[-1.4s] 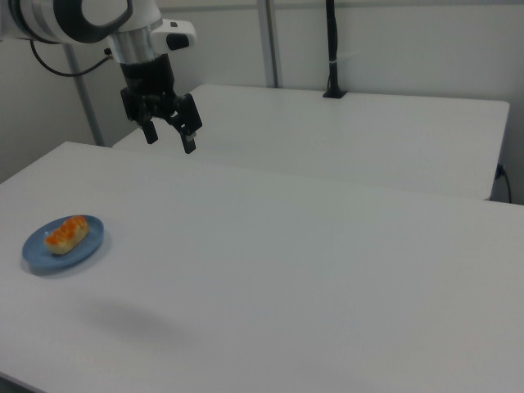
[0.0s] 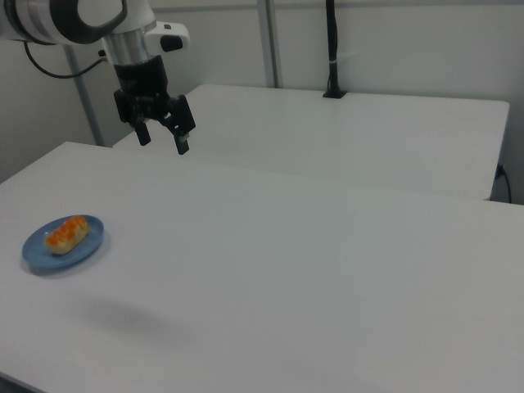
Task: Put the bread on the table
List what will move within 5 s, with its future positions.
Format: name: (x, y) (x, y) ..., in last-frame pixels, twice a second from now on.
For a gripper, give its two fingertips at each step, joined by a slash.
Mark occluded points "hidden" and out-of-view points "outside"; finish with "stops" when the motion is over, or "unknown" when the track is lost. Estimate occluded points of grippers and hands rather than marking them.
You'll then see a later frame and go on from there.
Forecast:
orange-topped bread roll: (67, 234) (67, 234) (67, 234) (67, 234) (67, 234) (67, 234) (67, 234) (101, 228) (151, 219) (200, 210) (229, 226)
gripper: (183, 152)/(148, 145) (163, 155)/(127, 150) (120, 173)/(84, 170) (83, 197)/(55, 188) (68, 217)/(42, 207) (65, 231)/(40, 221) (73, 244)/(48, 236) (71, 240)/(55, 235) (113, 203)/(96, 198) (203, 209)/(183, 205) (249, 243)/(227, 240)

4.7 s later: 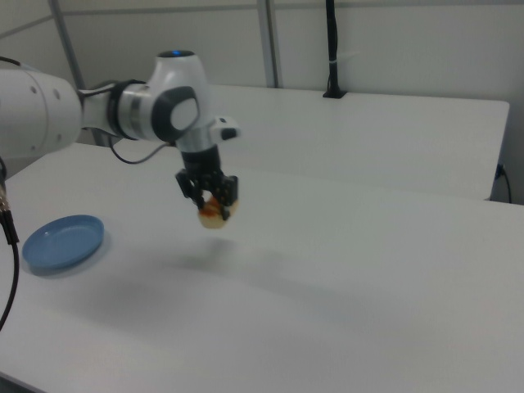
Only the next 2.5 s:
orange-topped bread roll: (219, 207) (235, 236) (245, 255) (247, 259) stops
gripper: (226, 219)/(205, 215) (251, 255)/(230, 252) (260, 265)/(232, 260) (271, 255)/(236, 249) (227, 184)/(195, 175) (194, 155)/(163, 144)

